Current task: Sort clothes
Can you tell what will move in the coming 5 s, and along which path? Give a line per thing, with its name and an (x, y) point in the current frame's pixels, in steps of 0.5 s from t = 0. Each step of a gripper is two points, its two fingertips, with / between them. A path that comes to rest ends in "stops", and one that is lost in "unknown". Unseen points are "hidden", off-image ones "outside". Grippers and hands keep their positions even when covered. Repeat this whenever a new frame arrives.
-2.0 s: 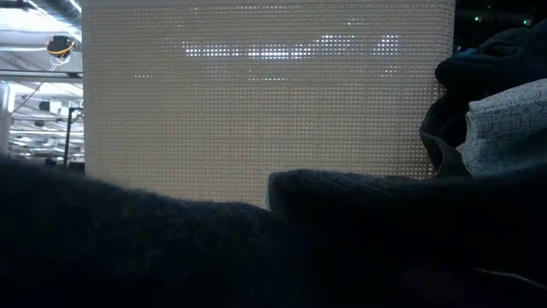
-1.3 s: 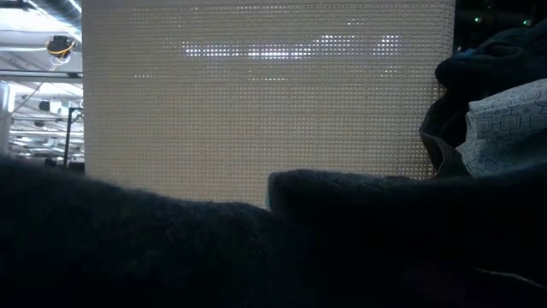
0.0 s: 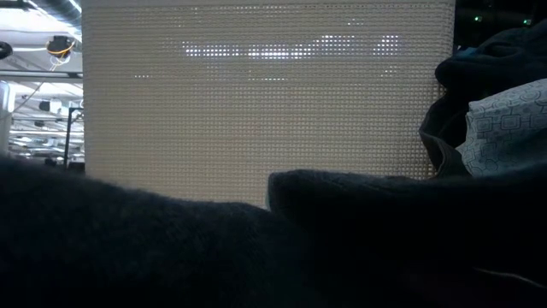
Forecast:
gray sock: hidden hidden hidden (32, 19) hidden (222, 64) (210, 141) (203, 187) stops

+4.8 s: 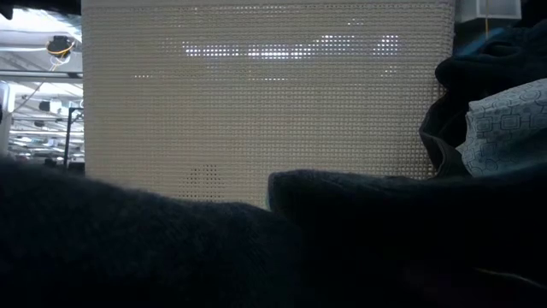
dark navy garment: (500, 62) (500, 62) (500, 62) (500, 61) (499, 59) (495, 48) (492, 22) (451, 21) (383, 39) (316, 57) (286, 104)
right gripper: outside outside (505, 31)/(538, 30) (514, 48)/(542, 48) (510, 54)/(532, 54) outside outside outside outside outside outside

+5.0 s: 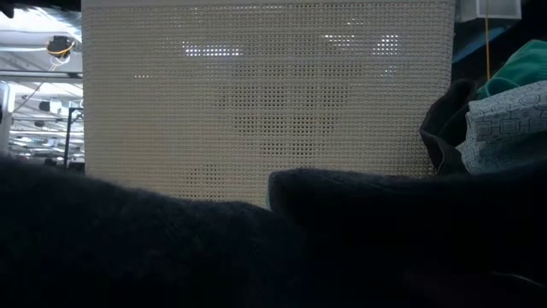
dark navy garment: (286, 104) (269, 181) stops
dark sock with purple toe: (410, 221) (410, 221) (410, 221) (410, 221) (410, 221) (412, 221) (420, 222) (428, 224) (434, 200) (356, 117) hidden
dark sock with purple toe: (175, 248) (175, 248) (175, 248) (175, 248) (175, 248) (175, 248) (173, 246) (172, 244) (173, 243) (168, 228) (162, 218)
right gripper: outside outside outside outside outside outside outside (344, 231)/(376, 235) (342, 190)/(366, 194) outside outside

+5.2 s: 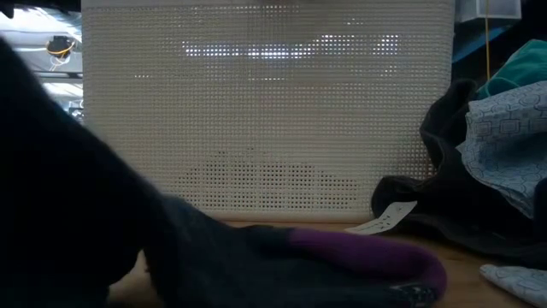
dark sock with purple toe: hidden hidden (292, 51) (286, 102) (278, 154) (278, 155) (278, 156) (278, 157) (278, 157) hidden hidden
dark sock with purple toe: (162, 218) (162, 218) (162, 218) (162, 218) (162, 218) (162, 218) (162, 218) (162, 218) (162, 218) (162, 228) (162, 241)
right gripper: outside outside outside (295, 73)/(304, 74) (286, 73)/(312, 74) outside outside outside (201, 90)/(269, 59) (205, 216)/(217, 186) (209, 261)/(203, 244)

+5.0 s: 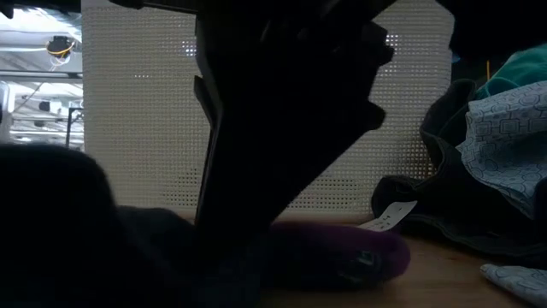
dark sock with purple toe: (162, 241) (153, 145) hidden hidden (295, 34) (299, 71) (304, 112) (306, 137) (308, 161) (309, 171) (309, 171)
right gripper: (209, 261)/(203, 244) (205, 105)/(199, 95) outside outside outside outside (303, 73)/(315, 75) outside outside outside outside

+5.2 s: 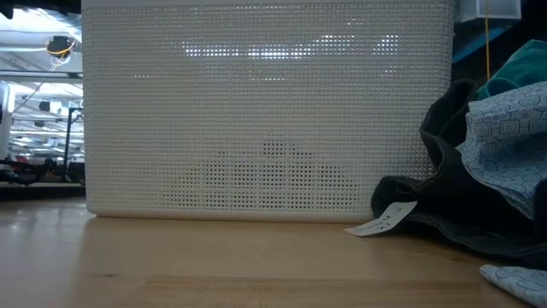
blue sock: hidden hidden hidden hidden (484, 31) (365, 15) (307, 13) (278, 36) (286, 71) (303, 110) (302, 130)
right gripper: outside outside outside outside outside outside outside outside outside (306, 73)/(316, 75) (302, 73)/(328, 75)

